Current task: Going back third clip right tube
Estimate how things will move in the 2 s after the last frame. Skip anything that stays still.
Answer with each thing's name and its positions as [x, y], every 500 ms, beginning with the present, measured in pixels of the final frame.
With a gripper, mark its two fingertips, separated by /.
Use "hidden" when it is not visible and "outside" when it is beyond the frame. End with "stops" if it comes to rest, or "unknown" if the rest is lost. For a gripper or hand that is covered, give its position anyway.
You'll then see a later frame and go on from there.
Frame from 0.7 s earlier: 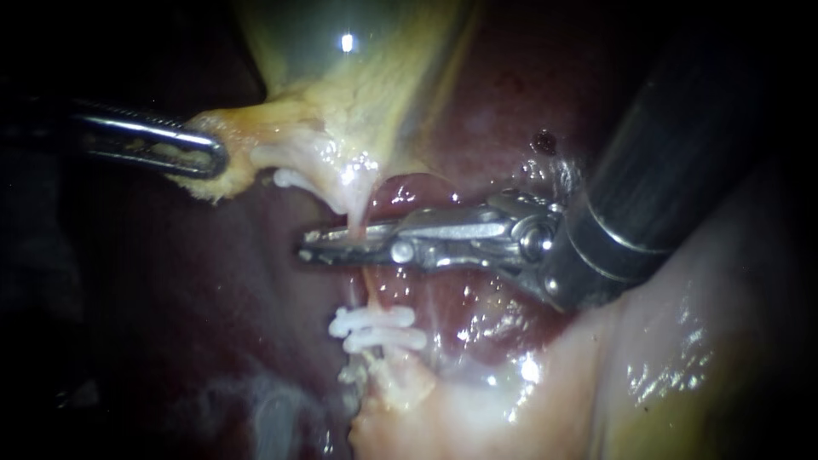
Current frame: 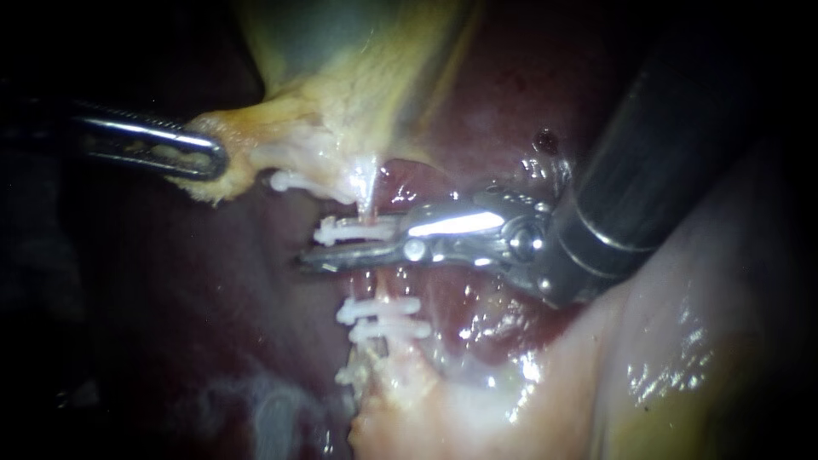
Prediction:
white surgical clip: [357, 231] [363, 228] [370, 227] [375, 228] [383, 228]
thin pink tube: [377, 262] [383, 260] [389, 259] [393, 260] [400, 260]
left gripper: [225, 155]/[220, 170] [225, 155]/[220, 170] [225, 156]/[220, 171] [233, 161]/[227, 177] [245, 168]/[239, 184]
right gripper: [318, 229]/[297, 262] [332, 216]/[313, 259] [381, 211]/[371, 272] [431, 213]/[429, 287] [472, 214]/[474, 292]

